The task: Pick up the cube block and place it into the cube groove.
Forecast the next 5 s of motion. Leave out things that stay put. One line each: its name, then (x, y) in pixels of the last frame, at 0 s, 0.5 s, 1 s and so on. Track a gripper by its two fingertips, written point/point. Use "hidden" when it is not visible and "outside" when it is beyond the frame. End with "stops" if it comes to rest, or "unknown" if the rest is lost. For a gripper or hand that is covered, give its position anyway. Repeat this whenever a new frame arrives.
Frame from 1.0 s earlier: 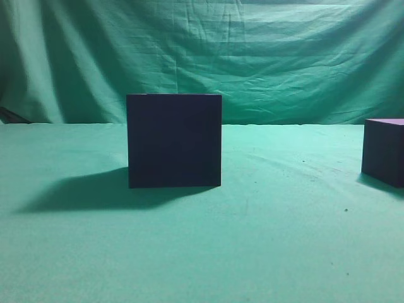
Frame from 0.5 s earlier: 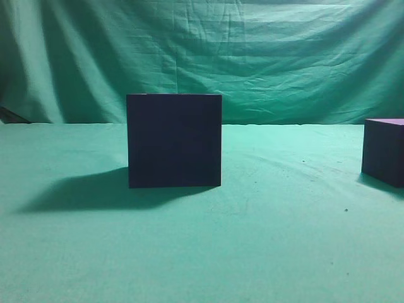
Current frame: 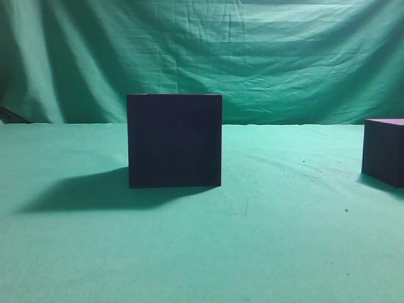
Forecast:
small purple cube block: (389, 151) (389, 151) (389, 151) (389, 151) (389, 151) (389, 151) (364, 81) (259, 54) (174, 59) (174, 60) (181, 63)
robot gripper: outside outside outside outside (391, 120)/(403, 117) (390, 138)/(403, 135) (345, 76)/(393, 71) (230, 43)/(293, 53) (140, 44)/(206, 66) (140, 45)/(207, 66) (148, 48)/(216, 68)

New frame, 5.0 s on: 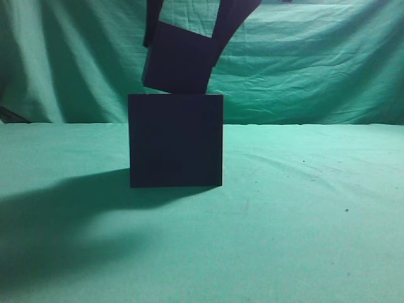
small purple cube block: (179, 61) (213, 81) (211, 124) hidden hidden hidden hidden hidden hidden hidden hidden
large dark box with cube groove: (176, 140) (211, 143) stops
robot gripper: (145, 46)/(213, 66) (177, 73)/(247, 83) (174, 74)/(255, 85) outside outside outside outside outside outside outside outside

